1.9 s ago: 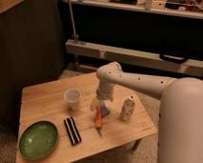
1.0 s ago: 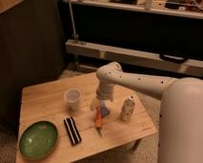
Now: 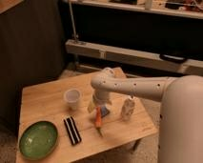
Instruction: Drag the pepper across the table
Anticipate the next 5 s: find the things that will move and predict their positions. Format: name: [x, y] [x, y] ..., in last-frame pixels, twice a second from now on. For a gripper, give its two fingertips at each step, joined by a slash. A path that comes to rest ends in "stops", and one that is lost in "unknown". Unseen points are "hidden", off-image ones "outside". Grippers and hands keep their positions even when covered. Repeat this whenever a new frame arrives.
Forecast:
robot's right gripper: [108, 104]/[90, 112] [104, 109]/[91, 115] [102, 110]/[89, 117] [99, 111]/[90, 116] [95, 113]/[92, 115] [99, 111]/[88, 117] [101, 110]/[87, 118] [102, 110]/[88, 118] [100, 111]/[86, 119] [103, 114]/[89, 121] [105, 117]/[91, 124]

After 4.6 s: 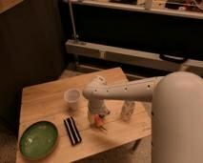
orange pepper: [98, 121] [98, 121] [98, 121] [98, 121] [98, 120] [97, 119] [95, 118] [94, 115] [92, 112] [91, 110] [90, 107]
blue sponge: [103, 109] [103, 109] [103, 109] [103, 109] [103, 109] [102, 108] [102, 107] [102, 106] [103, 105] stops
robot's right gripper: [104, 114]/[89, 121] [105, 117]/[91, 124] [104, 118]/[90, 126] [105, 117]/[91, 124] [102, 119]/[93, 123] [101, 119]/[92, 122] [98, 117]/[90, 121] [96, 113]/[88, 117] [94, 111]/[86, 115] [93, 109]/[85, 113] [92, 106]/[84, 110]

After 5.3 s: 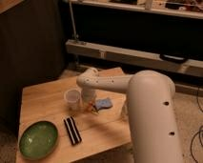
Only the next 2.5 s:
orange pepper: [90, 106] [90, 104] [89, 102] [88, 99] [87, 97] [87, 95]
robot's right gripper: [92, 105]/[84, 108] [92, 103]/[85, 106] [92, 101]/[84, 104] [90, 98]/[82, 101] [89, 96]/[82, 99] [90, 94]/[82, 97]

